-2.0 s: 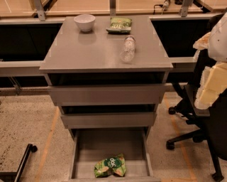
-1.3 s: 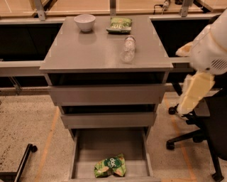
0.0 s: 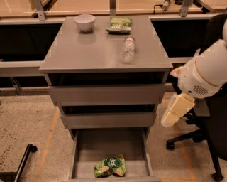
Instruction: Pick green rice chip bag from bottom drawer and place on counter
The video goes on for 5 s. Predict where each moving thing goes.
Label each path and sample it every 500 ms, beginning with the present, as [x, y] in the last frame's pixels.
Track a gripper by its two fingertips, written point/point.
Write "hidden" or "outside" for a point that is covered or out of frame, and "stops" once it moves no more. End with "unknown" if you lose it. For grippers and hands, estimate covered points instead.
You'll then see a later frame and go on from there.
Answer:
robot gripper: [165, 124]/[171, 73] [156, 131]/[168, 87] [149, 136]/[163, 98] [144, 138]/[158, 104] [141, 140]/[155, 109] [137, 141]/[152, 112] [133, 143]/[148, 116] [129, 143]/[144, 121] [126, 143]/[142, 125] [124, 146]/[139, 130] [123, 148]/[138, 134]

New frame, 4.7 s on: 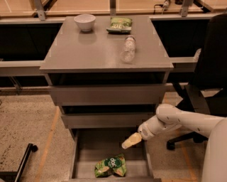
robot gripper: [123, 146]/[139, 132] [123, 149]/[138, 135] [120, 150]/[136, 138] [116, 150]/[132, 141] [111, 150]/[128, 143] [109, 152]/[128, 149] [108, 154]/[129, 155] [108, 157]/[129, 160] [108, 161]/[126, 164] [108, 165]/[124, 169] [110, 167]/[120, 170]

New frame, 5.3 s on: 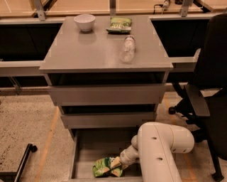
green rice chip bag: [108, 167] [108, 165] [106, 161] [104, 155] [104, 151] [108, 148] [115, 143] [121, 127] [127, 111] [126, 107] [124, 103]
robot gripper: [111, 167]/[118, 169] [112, 164]/[117, 166] [111, 160]/[116, 161] [109, 154]/[113, 154] [110, 151]/[113, 150] [115, 148]/[119, 146] [123, 143]/[126, 140] [129, 126]/[133, 123] [136, 109]/[139, 106] [136, 106]/[139, 102] [134, 102]/[137, 98]

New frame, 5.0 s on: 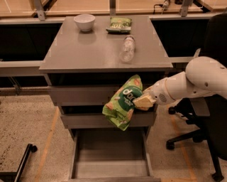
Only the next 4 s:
green rice chip bag: [124, 103] [119, 92] [114, 82] [110, 71] [104, 56] [101, 39] [95, 27] [90, 29] [90, 44]
robot gripper: [134, 102]/[137, 98] [129, 92]/[133, 87] [125, 82]/[129, 75] [121, 74]/[125, 66] [115, 58]/[120, 50] [111, 43]/[116, 35] [105, 31]/[110, 23] [98, 28]/[104, 19] [91, 28]/[100, 15]

